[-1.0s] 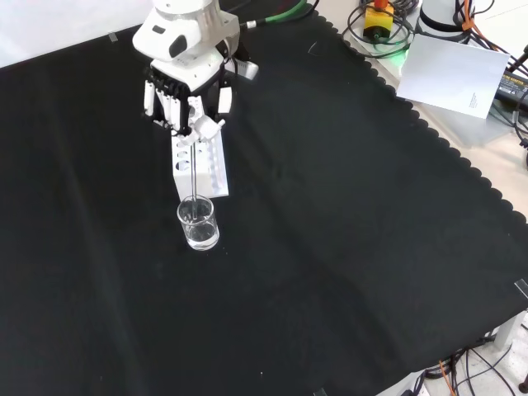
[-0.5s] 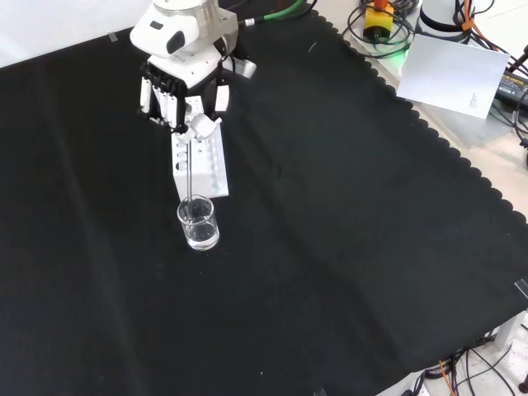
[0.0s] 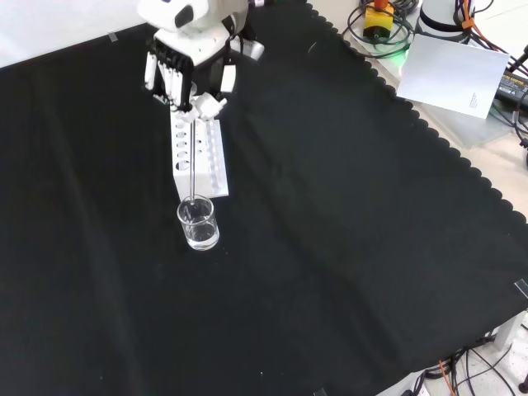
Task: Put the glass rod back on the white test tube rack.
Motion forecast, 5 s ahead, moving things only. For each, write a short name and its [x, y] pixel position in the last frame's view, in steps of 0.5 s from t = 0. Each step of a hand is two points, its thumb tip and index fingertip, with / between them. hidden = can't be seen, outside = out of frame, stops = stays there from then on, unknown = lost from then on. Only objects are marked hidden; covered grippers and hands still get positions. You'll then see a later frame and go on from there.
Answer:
glass rod: [192, 158] [186, 135] [173, 102] [166, 85] [163, 75] [147, 43] [151, 40] [171, 60] [185, 80] [184, 93] [182, 102]
white five-fingered robot hand: [201, 111]/[187, 116] [197, 85]/[182, 89] [185, 52]/[169, 53] [178, 33]/[161, 33] [175, 25]/[158, 25] [160, 4]/[141, 4] [161, 0]/[143, 0] [181, 15]/[164, 15] [194, 31]/[178, 32] [192, 46]/[177, 48] [189, 54]/[173, 56]

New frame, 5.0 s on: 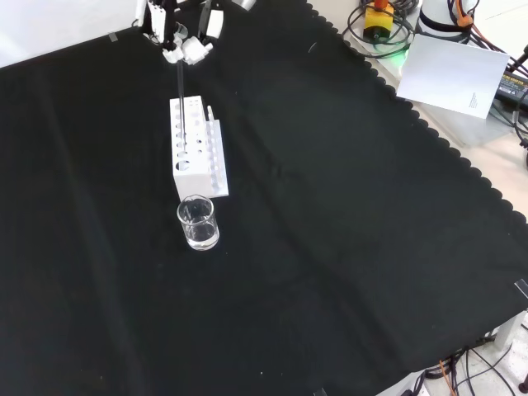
glass rod: [182, 102] [178, 113] [180, 105] [181, 101] [181, 105] [182, 113] [183, 126] [182, 133] stops
white five-fingered robot hand: [189, 54]/[173, 56] [184, 66]/[169, 69] [186, 58]/[170, 60] [187, 54]/[172, 56] [187, 60]/[172, 62] [187, 66]/[172, 70] [189, 82]/[175, 87] [186, 94]/[172, 98] [185, 96]/[166, 101] [187, 85]/[155, 90] [190, 74]/[145, 79]

